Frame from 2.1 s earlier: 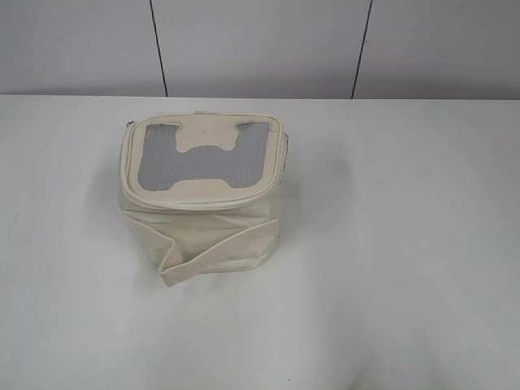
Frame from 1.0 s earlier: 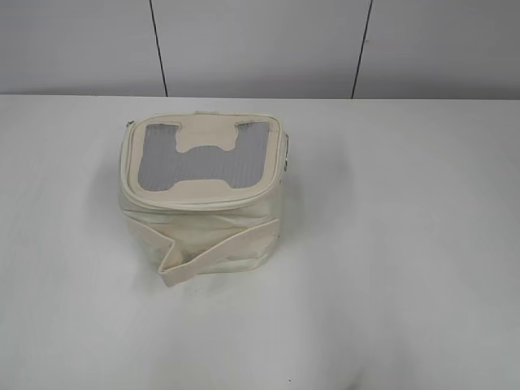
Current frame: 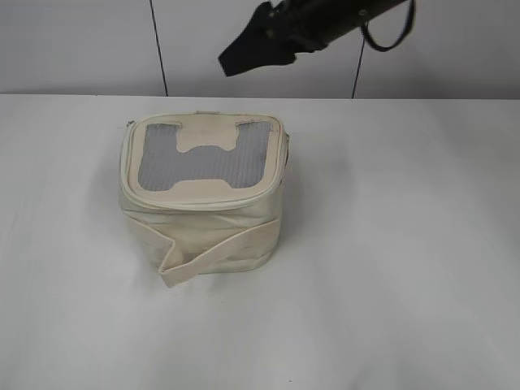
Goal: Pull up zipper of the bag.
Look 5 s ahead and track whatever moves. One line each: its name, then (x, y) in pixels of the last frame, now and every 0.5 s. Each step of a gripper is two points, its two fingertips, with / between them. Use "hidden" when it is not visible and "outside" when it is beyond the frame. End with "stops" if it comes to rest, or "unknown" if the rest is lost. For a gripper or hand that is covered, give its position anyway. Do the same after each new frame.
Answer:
robot's left gripper: outside outside outside (2, 78)/(19, 82) (84, 141)/(97, 157) (101, 125)/(114, 150) (118, 139)/(129, 162) (132, 149)/(134, 153) (113, 147)/(113, 147) (84, 185)/(84, 185) (66, 181)/(74, 190)
robot's right gripper: (221, 64)/(243, 56) (162, 104)/(182, 96) (157, 124)/(161, 122) (157, 124)/(160, 122) (160, 123)/(163, 122) stops

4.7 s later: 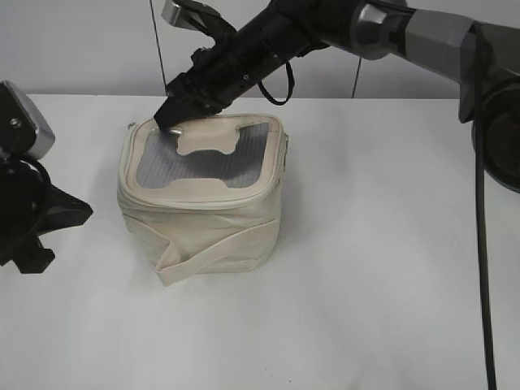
robot's left gripper: (83, 211)/(83, 211) (77, 145)/(99, 166) (120, 135)/(137, 154) (123, 138)/(138, 156) (125, 118)/(140, 136) (124, 116)/(141, 133) (129, 126)/(142, 146) (128, 128)/(140, 148) (119, 136)/(131, 152) (129, 131)/(140, 149) (130, 121)/(144, 135)

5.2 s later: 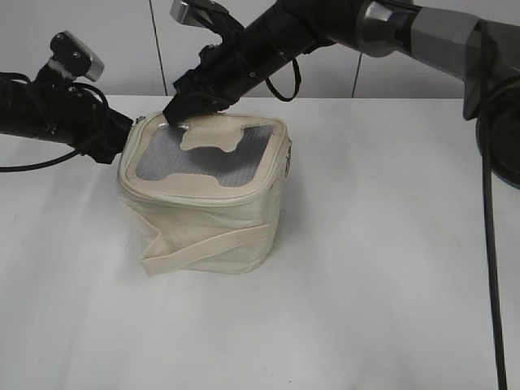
metal ring zipper pull: (136, 125) (136, 125) (136, 125) (128, 126) (127, 134) (111, 166) (99, 200) (129, 216) (159, 233) (166, 236) (166, 236)
robot's left gripper: (131, 126)/(144, 141) (134, 121)/(147, 138) (144, 136)/(144, 137) (125, 138)/(125, 138) (117, 153)/(117, 153) (98, 192)/(98, 192) (79, 226)/(79, 226) (165, 255)/(165, 255) (129, 214)/(148, 236) (130, 87)/(145, 98) (215, 80)/(224, 89)
robot's right gripper: (169, 120)/(172, 119) (169, 120)/(172, 119) (169, 120)/(172, 119) (169, 120)/(172, 119) (168, 119)/(170, 118) (166, 120)/(168, 120) (165, 119)/(168, 119) (162, 122)/(165, 121) (193, 100)/(212, 100) (294, 87)/(305, 93) (314, 135)/(338, 138)

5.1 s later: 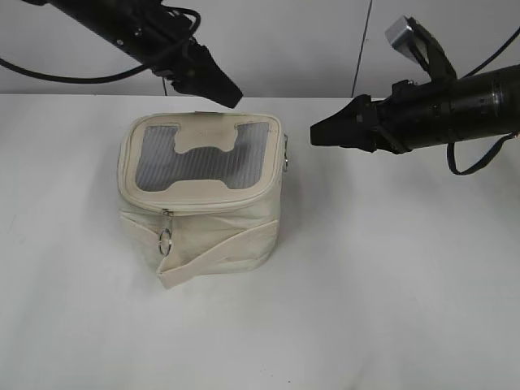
cream fabric bag: (201, 194) (201, 194) (201, 194) (201, 194) (201, 194) (202, 194) (204, 192) (209, 189) stops
metal ring zipper pull: (166, 236) (166, 234) (167, 231) (167, 231) (168, 230) (169, 230) (170, 228) (177, 219) (185, 219) (183, 224) (183, 224)
metal ring zipper pull: (285, 154) (285, 157) (284, 160) (285, 161) (287, 159) (294, 163) (298, 183) (203, 212) (204, 218) stops
robot's left gripper: (230, 92)/(238, 102) (230, 119)/(237, 130) (233, 127)/(234, 129) (234, 126)/(235, 128) (234, 126)/(235, 128) (234, 126)/(235, 128) (235, 125)/(236, 126) (245, 119)/(247, 120) (248, 108)/(256, 109) (169, 65)/(182, 67) (7, 102)/(27, 106)
robot's right gripper: (315, 136)/(340, 138) (317, 139)/(342, 139) (308, 163)/(329, 159) (282, 172)/(306, 165) (274, 168)/(293, 161) (288, 170)/(288, 170) (310, 203)/(311, 203) (194, 239)/(194, 239) (179, 261)/(202, 250) (314, 232)/(352, 223) (474, 272)/(518, 252)

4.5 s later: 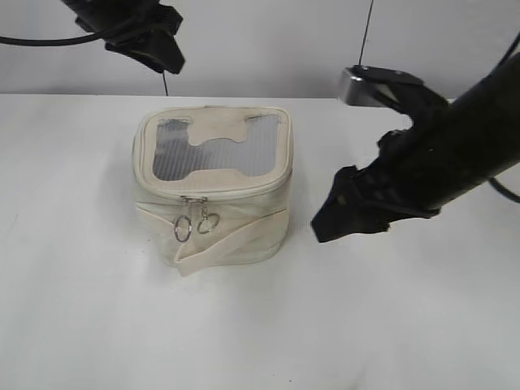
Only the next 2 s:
robot's left gripper: (165, 66)/(178, 68) outside/(15, 109) outside stops
robot's right gripper: (321, 232)/(360, 223) (482, 278)/outside outside stops

